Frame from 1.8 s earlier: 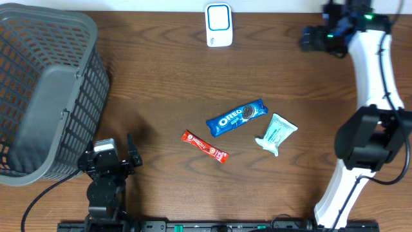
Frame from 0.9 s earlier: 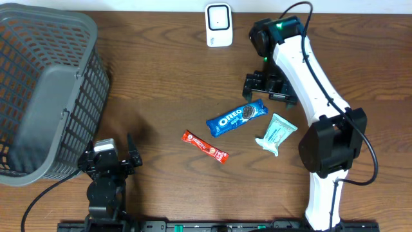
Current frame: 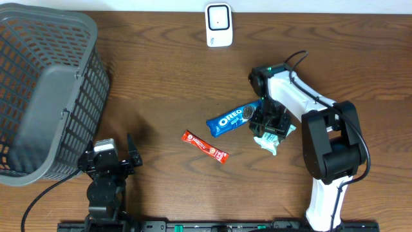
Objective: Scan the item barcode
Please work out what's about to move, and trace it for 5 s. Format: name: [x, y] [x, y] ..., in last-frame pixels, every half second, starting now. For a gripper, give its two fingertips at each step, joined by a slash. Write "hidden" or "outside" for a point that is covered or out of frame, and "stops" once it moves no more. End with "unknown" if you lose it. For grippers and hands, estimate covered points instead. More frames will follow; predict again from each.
pale teal packet: [275, 133] [265, 131] [245, 125] [211, 103] [180, 102] [161, 105] [178, 91] [199, 81] [212, 69] [218, 40] [217, 22]
blue Oreo pack: [237, 117] [236, 117] [229, 111] stops
robot's right gripper: [261, 135]/[280, 141] [259, 135]/[274, 140] [241, 129]/[247, 131] [208, 111]/[208, 111] [185, 109]/[184, 108] [158, 110]/[157, 109] [178, 91]/[177, 89] [200, 101]/[200, 100] [219, 76]/[220, 76] [221, 41]/[222, 42] [211, 26]/[212, 27]

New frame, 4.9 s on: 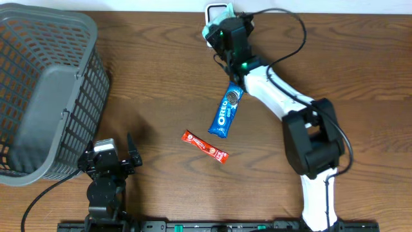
pale teal packet: [218, 21] [212, 23] [206, 24] [205, 28] [212, 36] [267, 54] [354, 88] [400, 124] [402, 136] stops
robot's right gripper: [213, 27]/[214, 28] [196, 16]/[196, 17] [201, 24]/[202, 25] [202, 22]/[202, 24] [212, 27]/[212, 29] [261, 49]/[262, 50] [373, 84]/[374, 85] [408, 135]/[409, 137] [392, 93]/[411, 119] [286, 64]/[311, 82] [213, 83]/[241, 89]

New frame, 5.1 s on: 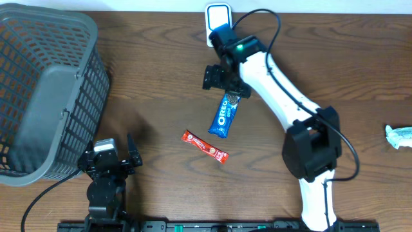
blue Oreo pack: [227, 110] [227, 110] [227, 110] [228, 110] [227, 110] [227, 113] [218, 121] [195, 121] [187, 107] [173, 86] [164, 79]
red Nescafe stick sachet: [205, 147] [205, 147] [205, 147] [205, 147] [205, 147] [205, 147] [205, 147] [202, 151] [198, 148] [197, 142] [197, 142]
robot's right gripper: [210, 87]/[237, 93] [206, 90]/[231, 97] [206, 90]/[230, 97] [215, 99]/[238, 105] [217, 101]/[236, 108] [224, 106]/[229, 108] [232, 116]/[232, 116] [188, 120]/[188, 120] [188, 110]/[188, 110] [174, 85]/[174, 85] [163, 85]/[163, 85]

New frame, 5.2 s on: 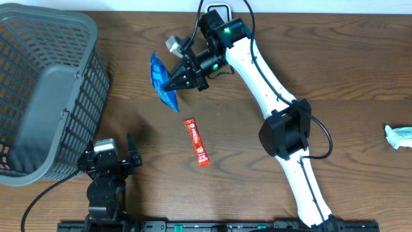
blue Oreo pack: [164, 81] [149, 67] [130, 69] [153, 45] [184, 39] [199, 33] [198, 18] [199, 20] [219, 35] [279, 53] [320, 74]
robot's right gripper: [164, 87]/[164, 87] [146, 67]/[146, 67] [122, 66]/[122, 66] [150, 44]/[150, 44] [181, 41]/[181, 41] [199, 34]/[199, 34] outside [201, 17]/[201, 17] [212, 19]/[212, 19] [293, 39]/[293, 39] [331, 65]/[331, 65]

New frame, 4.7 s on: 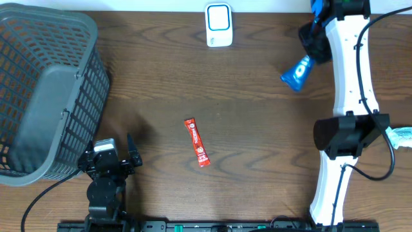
blue Oreo pack: [308, 63] [329, 81] [353, 95] [381, 104] [393, 107] stops
robot's right gripper: [316, 56]/[316, 56] [337, 75]/[337, 75] [372, 91]/[373, 91] [386, 98]/[401, 121] [320, 68]/[339, 93] [227, 83]/[257, 87] [192, 115]/[222, 108] [189, 140]/[210, 131] [183, 141]/[202, 130] [198, 141]/[198, 141] [189, 141]/[189, 141]

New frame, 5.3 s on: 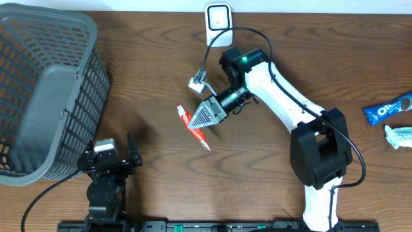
red Nescafe stick sachet: [192, 127] [189, 121] [189, 122] [189, 123] [182, 128] [182, 129] [186, 108] [187, 66] [198, 24] [213, 9] [209, 14]
robot's right gripper: [190, 127]/[190, 127] [185, 120]/[185, 120] [184, 119]/[184, 119] [184, 120]/[184, 120] [178, 126]/[178, 126] [178, 128]/[178, 128] [185, 107]/[185, 107] [189, 67]/[189, 67] [205, 17]/[205, 17] [206, 6]/[206, 6] [210, 11]/[210, 11]

